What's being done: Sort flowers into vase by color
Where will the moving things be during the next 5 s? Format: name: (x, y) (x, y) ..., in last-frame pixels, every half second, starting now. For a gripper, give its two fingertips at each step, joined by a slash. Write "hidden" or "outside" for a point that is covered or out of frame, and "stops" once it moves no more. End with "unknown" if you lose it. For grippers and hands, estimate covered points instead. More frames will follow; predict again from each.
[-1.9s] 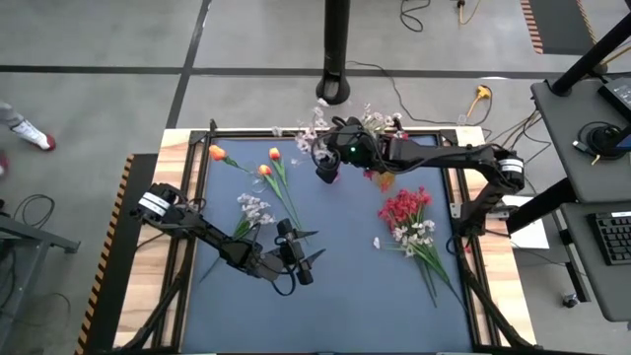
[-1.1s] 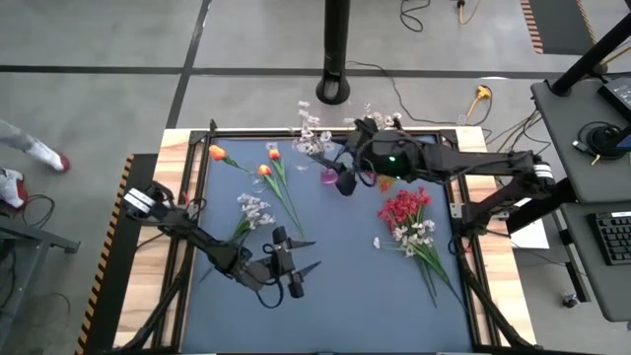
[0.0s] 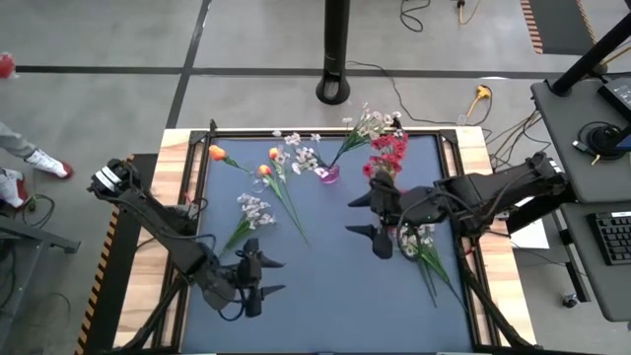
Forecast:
orange tulip: (279, 194) (279, 194) (279, 194) (279, 194) (279, 194) (279, 194) (279, 194) (279, 195) (283, 205) (287, 221) (287, 225)
robot's left gripper: (284, 267)/(285, 286) (277, 266)/(279, 283) (277, 266)/(279, 283) (270, 281)/(271, 298) (271, 281)/(272, 298) (271, 279)/(273, 296) (272, 278)/(273, 295) (272, 278)/(273, 294) (277, 264)/(282, 280) (283, 256)/(291, 269) (289, 259)/(293, 273)
robot's right gripper: (347, 227)/(349, 207) (348, 248)/(350, 230) (326, 258)/(329, 241) (301, 254)/(304, 238) (287, 235)/(293, 222) (285, 222)/(291, 211) (287, 222)/(291, 215) (293, 219)/(293, 219) (301, 223)/(301, 223) (318, 241)/(318, 241) (322, 246)/(322, 246)

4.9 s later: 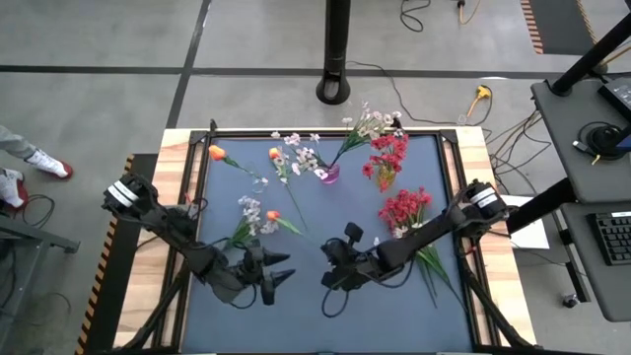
orange tulip: (289, 225) (279, 226) (273, 230) (272, 233) (263, 228) (244, 210) (223, 191) (198, 169) (194, 155) (208, 150) (222, 146)
robot's left gripper: (289, 258)/(294, 271) (290, 261)/(293, 278) (299, 240)/(304, 256) (308, 233)/(313, 245) (313, 241)/(313, 242) (291, 218)/(291, 218) (253, 176)/(253, 176) (226, 155)/(226, 155) (226, 144)/(226, 144) (237, 146)/(237, 146) (242, 147)/(242, 147)
robot's right gripper: (321, 247)/(321, 247) (327, 247)/(327, 247) (324, 250)/(324, 250) (324, 250)/(324, 250) (324, 252)/(324, 246) (329, 250)/(331, 237) (330, 249)/(331, 236) (329, 248)/(331, 235) (328, 245)/(330, 232) stops

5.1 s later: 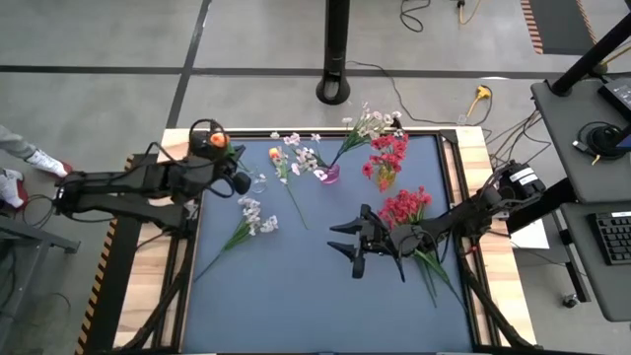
robot's left gripper: (245, 147)/(245, 147) (249, 147)/(249, 147) (246, 143)/(251, 148) (240, 135)/(250, 145) (249, 146)/(258, 160) (250, 198)/(256, 214) (254, 243)/(257, 261) (263, 264)/(264, 281) (269, 270)/(270, 286) (271, 264)/(273, 280) (271, 264)/(273, 280)
robot's right gripper: (327, 242)/(330, 229) (327, 242)/(330, 229) (327, 242)/(330, 229) (327, 242)/(330, 230) (328, 246)/(330, 234) (344, 247)/(349, 236) (387, 257)/(393, 247) (419, 256)/(427, 248) (424, 251)/(435, 241) (413, 220)/(425, 211) (404, 212)/(416, 204)

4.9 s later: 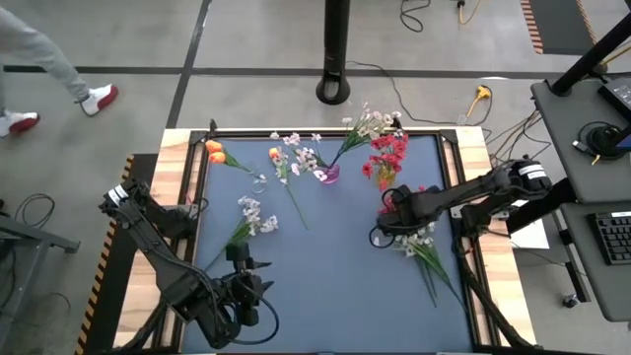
red flower bunch: (407, 224) (406, 224) (403, 224) (396, 224) (389, 218) (389, 217) (393, 218) (398, 220) (394, 226) (384, 234) (375, 242)
red flower bunch: (413, 221) (412, 221) (409, 221) (401, 220) (395, 214) (393, 212) (395, 215) (399, 218) (395, 223) (386, 231) (377, 239)
white flower bunch: (420, 248) (420, 249) (418, 251) (415, 252) (413, 253) (410, 251) (406, 240) (397, 221) (395, 215) stops
robot's left gripper: (271, 264)/(273, 280) (271, 264)/(273, 280) (271, 263)/(273, 279) (271, 263)/(273, 279) (278, 265)/(280, 277) (279, 262)/(281, 274) (280, 260)/(282, 272) (280, 260)/(283, 272) (286, 265)/(288, 277) (288, 261)/(290, 273) (288, 260)/(290, 271)
robot's right gripper: (406, 212)/(418, 204) (403, 217)/(413, 210) (403, 216)/(406, 214) (392, 213)/(393, 212) (392, 210)/(392, 209) (393, 215)/(393, 214) (390, 217)/(390, 216) (399, 217)/(400, 215) (394, 236)/(395, 234) (395, 234)/(396, 230) (394, 248)/(397, 237)

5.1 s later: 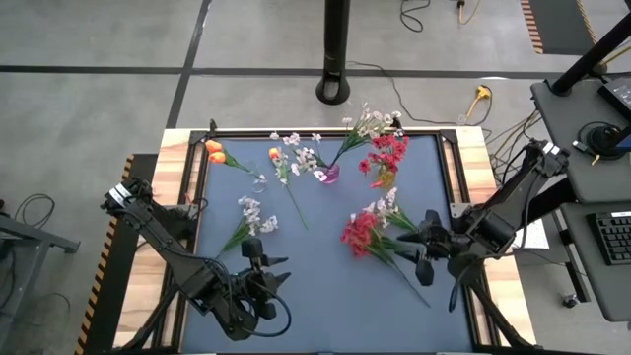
red flower bunch: (373, 244) (373, 244) (373, 244) (373, 244) (372, 242) (371, 235) (371, 223) (378, 203) (392, 171) (398, 174) (417, 160)
robot's right gripper: (395, 252)/(397, 240) (396, 273)/(402, 262) (389, 273)/(397, 259) (390, 266)/(394, 260) (391, 265)/(392, 265) (391, 262)/(392, 262) (381, 257)/(382, 255) (379, 222)/(379, 221) (391, 192)/(392, 191) (383, 195)/(383, 194) (394, 176)/(395, 176)

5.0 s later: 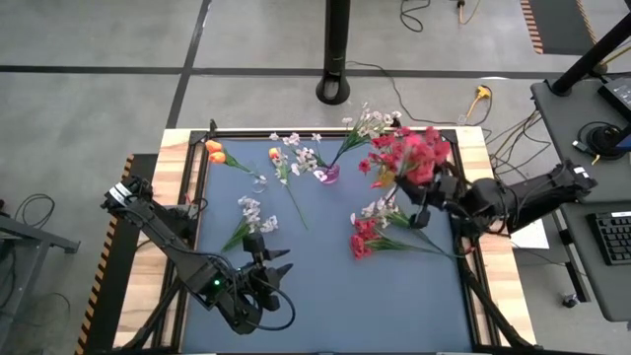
red flower bunch: (417, 160) (439, 123) (437, 111) (430, 110) (423, 109) (417, 108) (411, 113) (406, 118) stops
robot's left gripper: (290, 251)/(292, 263) (292, 244)/(295, 255) (292, 243)/(295, 254) (292, 243)/(295, 254) (292, 243)/(295, 254) (292, 243)/(294, 254) (292, 243)/(294, 254) (292, 243)/(294, 254) (292, 243)/(294, 254) (292, 243)/(295, 254) (274, 258)/(276, 269)
robot's right gripper: (394, 176)/(395, 176) (413, 146)/(414, 146) (411, 135)/(412, 135) (409, 128)/(410, 128) (403, 127)/(403, 127) (401, 128)/(402, 128) (399, 130)/(404, 128) (395, 136)/(404, 132) (392, 137)/(404, 132) (398, 142)/(409, 137) (401, 157)/(412, 152)

